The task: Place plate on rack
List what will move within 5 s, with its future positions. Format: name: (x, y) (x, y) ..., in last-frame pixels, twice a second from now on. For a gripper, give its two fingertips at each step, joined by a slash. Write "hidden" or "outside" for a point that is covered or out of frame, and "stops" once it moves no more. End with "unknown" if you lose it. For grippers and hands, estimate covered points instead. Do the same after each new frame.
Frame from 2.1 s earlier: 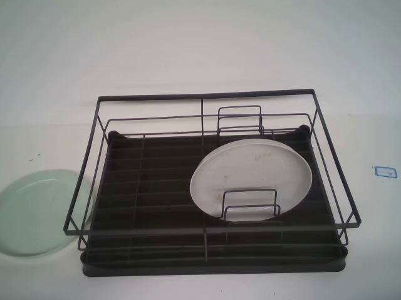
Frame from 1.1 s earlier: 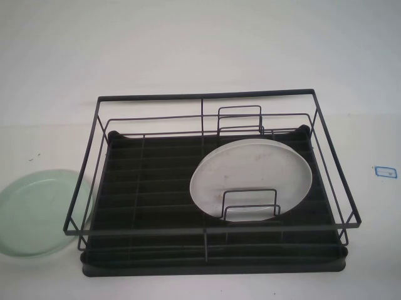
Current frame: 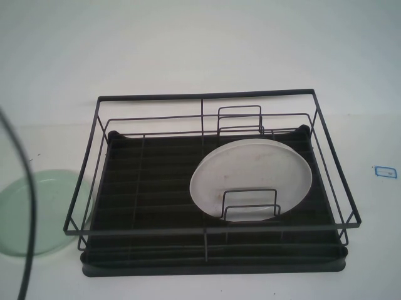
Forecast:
light green plate: (41, 213) (41, 213) (41, 213) (38, 210) (24, 192) (9, 174) (76, 156) (163, 139) (251, 122) (270, 116) (273, 113)
robot's left gripper: outside outside outside outside/(4, 181) outside outside outside (94, 50)/(94, 49) (177, 60)/(177, 60) (183, 60)/(184, 60) (183, 60)/(184, 60)
robot's right gripper: outside outside outside outside outside outside outside (392, 231)/(393, 228) (398, 176)/outside (350, 155)/(353, 153) (326, 151)/(328, 147)

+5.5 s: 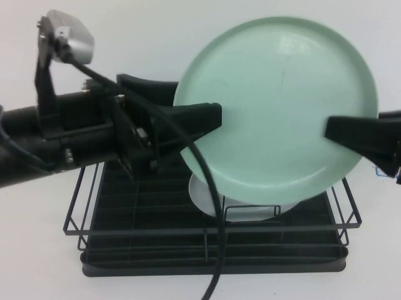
light green plate: (276, 110) (298, 2) (325, 28) (263, 129) (249, 152) (251, 160) (254, 170) (247, 182) (246, 187) (244, 194) (251, 197)
robot's left gripper: (183, 43)/(208, 60) (84, 48)/(84, 48) outside outside outside outside stops
robot's right gripper: (330, 123)/(334, 120) outside outside (276, 114)/(277, 104) (267, 122)/(268, 112) (267, 122)/(268, 113) (269, 143)/(270, 134) (258, 155)/(259, 146) (256, 160)/(257, 151) (255, 167)/(256, 159) (264, 182)/(269, 161)

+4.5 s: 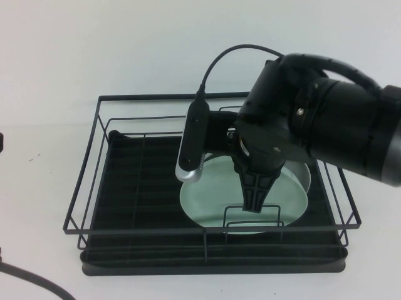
light green plate: (244, 194) (251, 197) stops
robot's right gripper: (255, 167)/(256, 159) (264, 182)/(269, 161) (278, 149)/(288, 126) (370, 69)/(397, 42) outside (381, 220)/(382, 219) (379, 195)/(380, 193) outside outside outside outside

